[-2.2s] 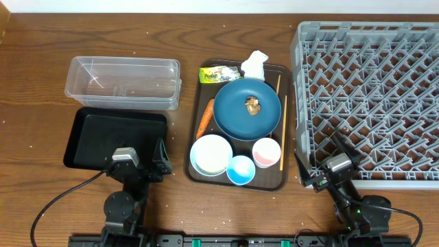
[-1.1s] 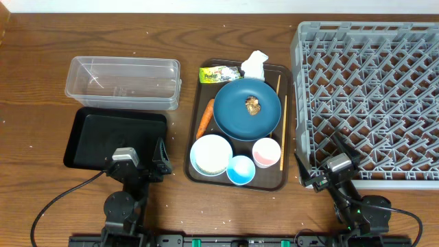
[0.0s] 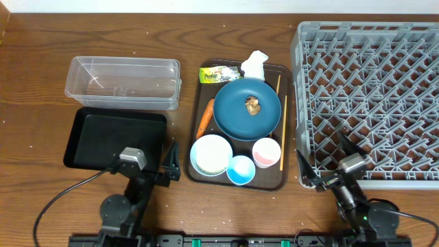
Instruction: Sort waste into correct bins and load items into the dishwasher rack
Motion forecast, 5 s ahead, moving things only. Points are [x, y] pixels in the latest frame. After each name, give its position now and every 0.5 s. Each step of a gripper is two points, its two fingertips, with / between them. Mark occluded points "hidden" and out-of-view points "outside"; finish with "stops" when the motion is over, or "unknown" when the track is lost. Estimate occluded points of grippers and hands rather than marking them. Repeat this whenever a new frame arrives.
dark blue plate: [247, 109] [247, 109] [247, 109] [247, 109] [249, 112] [251, 115] [218, 107] [152, 113] [89, 120] [124, 108] [184, 101]
brown food scrap: [252, 105] [252, 105] [252, 105] [253, 105] [259, 109] [264, 114] [234, 108] hidden hidden hidden hidden
pale pink cup: [266, 152] [266, 152] [266, 152] [266, 153] [271, 165] [276, 177] [279, 176] [278, 176] [277, 177] [277, 177] [274, 179]
robot's left gripper: [142, 138]/[174, 142] [130, 123]/[167, 120] [165, 100]/[197, 94] [208, 109]/[230, 111] [215, 113]/[221, 114] [221, 108]/[222, 108] [183, 95]/[183, 95] [76, 124]/[77, 124] [79, 112]/[79, 112] [78, 107]/[78, 107] [147, 97]/[148, 97]
robot's right gripper: [299, 151]/[334, 133] [307, 121]/[344, 109] [295, 93]/[327, 90] [303, 100]/[336, 103] [303, 102]/[336, 106] [303, 104]/[336, 107] [303, 104]/[336, 107] [303, 100]/[337, 103] [303, 98]/[337, 101] [303, 98]/[337, 102] [287, 92]/[314, 90]

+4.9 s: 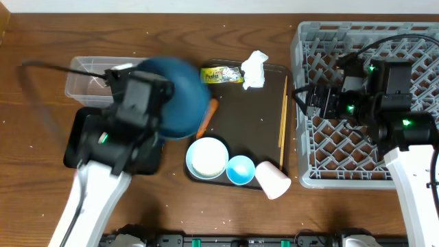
dark blue plate: [171, 97] [235, 115] [276, 97] [394, 56] [434, 74] [407, 77] [399, 80] stops
robot's left gripper: [129, 102]/[130, 102] [189, 107]/[190, 107] [185, 99]/[224, 102] [182, 102]/[222, 107] [177, 107]/[218, 111] [180, 109]/[220, 115] [181, 109]/[221, 115] [181, 108]/[221, 114] [174, 116]/[214, 124] [195, 142]/[220, 149] [221, 164]/[240, 172]
robot's right gripper: [293, 93]/[323, 94] [258, 104]/[274, 96] [297, 92]/[297, 92] outside outside [413, 61]/[438, 44] [389, 54]/[426, 39] [331, 66]/[371, 52] [275, 108]/[304, 101] [272, 114]/[298, 113] [273, 116]/[299, 117]

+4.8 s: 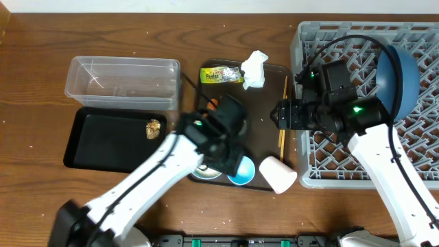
light blue cup: [241, 170] [241, 170] [237, 161] [222, 146] [217, 140] [222, 137] [249, 122] [347, 109] [397, 132] [429, 141] [425, 142]
robot's left gripper: [217, 161]/[237, 169] [217, 167]/[232, 173] [223, 169]/[223, 169] [200, 137]/[201, 137] [202, 130]/[203, 130] [204, 129]/[206, 131] [193, 118]/[213, 134] stops
robot's right gripper: [273, 115]/[298, 116] [273, 116]/[299, 118] [273, 116]/[299, 118] [253, 112]/[273, 106] [244, 143]/[235, 119] [230, 149]/[223, 131] [264, 111]/[276, 103] [360, 108]/[376, 114] [393, 135]/[408, 147] [434, 138]/outside [434, 126]/outside

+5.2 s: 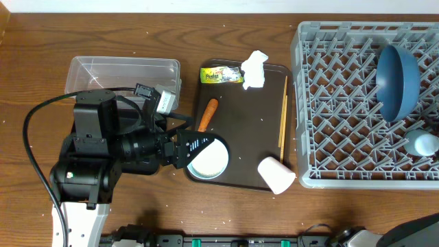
pale pink cup: [276, 175] [276, 175] [274, 177] [275, 175] [277, 170] [280, 157] [272, 167] [273, 168] [275, 168] [275, 166] [280, 164]
wooden chopstick: [283, 112] [283, 112] [283, 112] [283, 112] [280, 112] [271, 111] stops
robot's left gripper: [193, 121]/[212, 136] [204, 133]/[228, 148] [243, 159]/[266, 180] [265, 168]/[284, 190] [263, 167]/[270, 174] [259, 162]/[259, 162] [250, 150]/[250, 150] [241, 155]/[258, 173] [264, 167]/[275, 188] [268, 163]/[275, 174] [270, 160]/[271, 161]
robot's right gripper: [434, 120]/outside [379, 98]/[398, 111] [386, 99]/[412, 118] [387, 101]/[413, 122] [386, 101]/[413, 123] [386, 102]/[412, 124] [385, 103]/[412, 125] stops

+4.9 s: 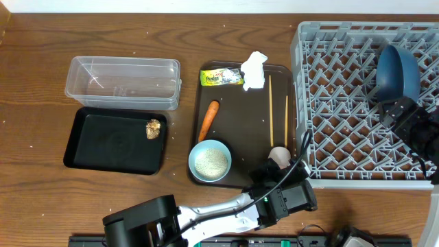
pale pink cup: [280, 164] hidden [235, 123] [241, 110] [242, 119] [241, 123] [243, 123] [244, 123] [273, 125] [343, 131] [385, 137]
robot's left gripper: [270, 160]/[271, 161] [253, 142]/[254, 143] [219, 115]/[220, 116] [228, 102]/[228, 102] [231, 114]/[231, 114] [231, 115]/[231, 116] [231, 115]/[231, 115] [236, 114]/[236, 115] [219, 91]/[222, 103] [210, 89]/[213, 98] [210, 89]/[213, 98]
robot's right gripper: [382, 104]/[409, 127] [381, 104]/[408, 126] [330, 106]/[351, 104] [264, 153]/[269, 119] [253, 136]/[264, 102] [252, 147]/[253, 114] [248, 149]/[249, 115] [246, 143]/[247, 118] [265, 125]/[276, 108] [359, 111]/[377, 118] [378, 138]/[396, 149]

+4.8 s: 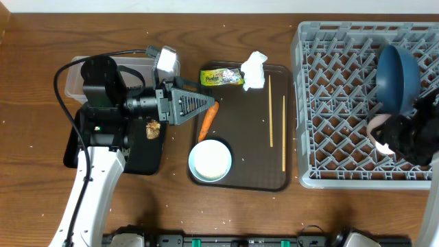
pale pink cup: [384, 134] [387, 143] [379, 147] stops
carrot: [209, 121] [209, 121] [209, 121] [209, 121] [209, 121] hidden hidden [224, 123] [224, 123] hidden hidden
robot's left gripper: [210, 89]/[213, 98] [210, 89]/[213, 98] [210, 88]/[213, 97] [195, 107]/[216, 100] [185, 118]/[218, 126] [203, 112]/[224, 118] [208, 122]/[218, 124] [212, 110]/[219, 112] [205, 107]/[230, 113] [220, 123]/[234, 128] [221, 123]/[228, 125]
robot's right gripper: [376, 133]/[394, 144] [375, 138]/[402, 155] [372, 103]/[396, 119] [314, 107]/[338, 107] [307, 105]/[336, 109] [307, 106]/[337, 111] [307, 108]/[337, 113] [308, 109]/[337, 114] [308, 109]/[337, 114] [308, 112]/[337, 117] [308, 113]/[337, 119]

